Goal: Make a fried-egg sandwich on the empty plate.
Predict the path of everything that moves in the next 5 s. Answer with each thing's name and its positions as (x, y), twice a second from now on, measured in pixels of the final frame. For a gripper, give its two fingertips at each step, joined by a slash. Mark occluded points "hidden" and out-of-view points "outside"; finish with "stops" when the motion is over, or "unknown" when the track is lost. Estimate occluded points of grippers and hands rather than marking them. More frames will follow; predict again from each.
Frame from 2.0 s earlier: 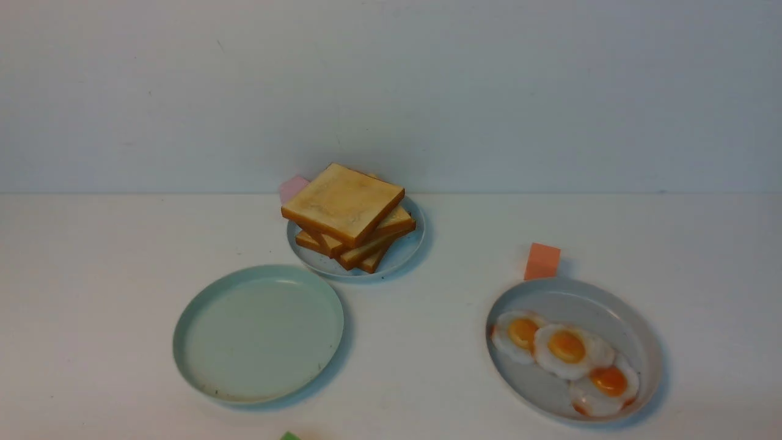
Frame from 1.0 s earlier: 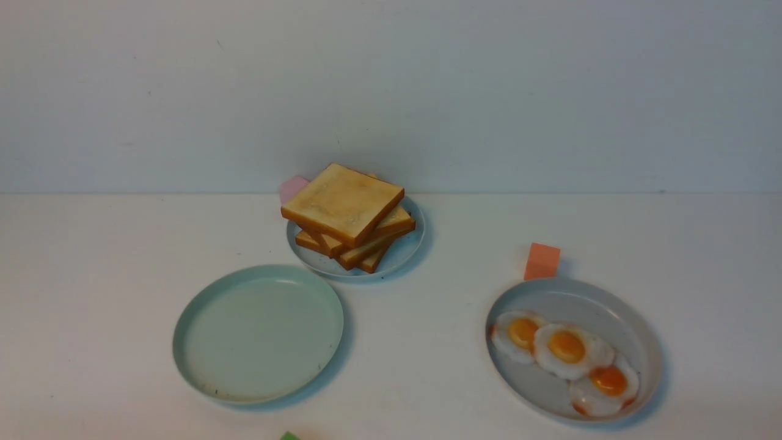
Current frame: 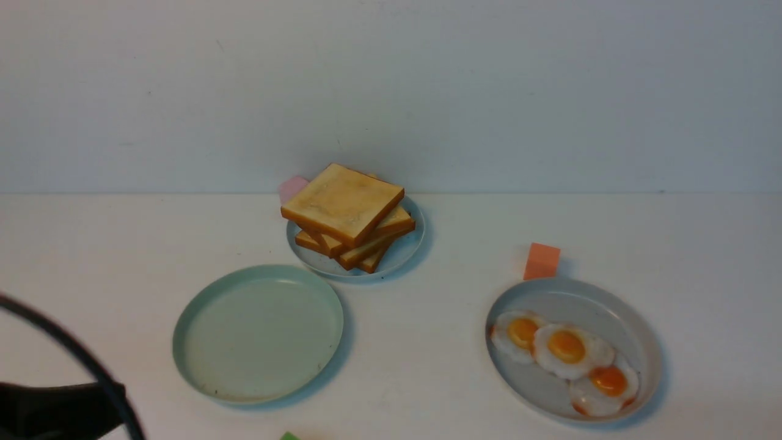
toast slice: (342, 203) (342, 203) (342, 203) (341, 205) (341, 205) (312, 201) (266, 241) (244, 320) (258, 336) stops
robot's left gripper: (106, 402)/(115, 402) (195, 405)/(204, 407) (314, 258)/(314, 258) (362, 191)/(383, 200) (362, 201)/(382, 210) (359, 175)/(361, 176) (300, 236)/(303, 237) (286, 313)/(288, 315) (286, 315)/(303, 332) (263, 227)/(294, 238) (60, 377)/(60, 377)
robot's right gripper: outside outside outside outside outside outside outside outside (780, 344)/outside (649, 356)/(658, 344) (576, 362)/(605, 332)

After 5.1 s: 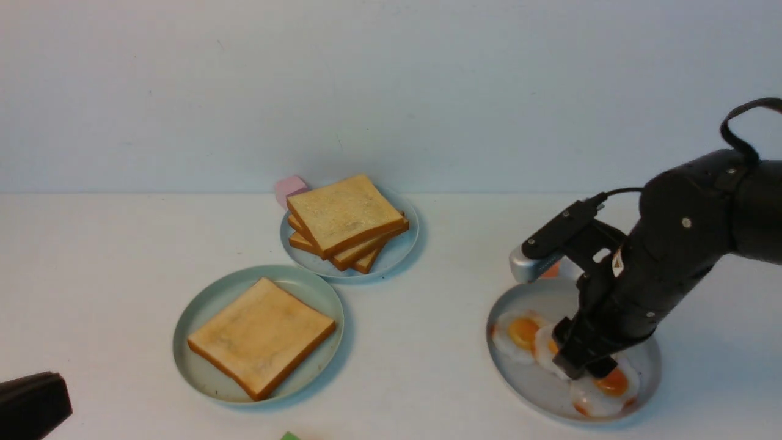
fried egg: (572, 350) (574, 350) (592, 338) (521, 328) (312, 324) (266, 331) stops
robot's left gripper: (59, 390)/(59, 390) (72, 404)/(72, 404) (77, 408)/(77, 408) (66, 408)/(66, 408) outside outside outside (116, 372)/(116, 372) (319, 263)/(319, 263) (342, 233)/(347, 237) (334, 226)/(354, 249)
robot's right gripper: (568, 368)/(600, 334) (541, 380)/(571, 339) (561, 374)/(584, 338) (530, 342)/(557, 304) (259, 332)/(289, 288) (241, 353)/(267, 313) (229, 337)/(268, 284) (345, 233)/(373, 201) (735, 332)/(737, 331) outside outside

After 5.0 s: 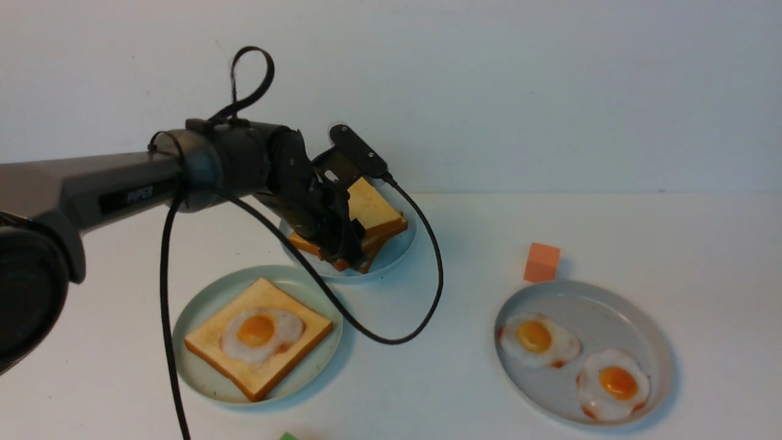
toast slice: (347, 216) (337, 204) (315, 181) (255, 291) (253, 312) (259, 331) stops
robot's left gripper: (334, 226)/(354, 249) (340, 234)/(346, 240) (316, 190)/(322, 194) (253, 310)/(258, 314) (254, 330)/(259, 334) (245, 324)/(273, 344) (165, 261)/(165, 261) outside outside outside outside

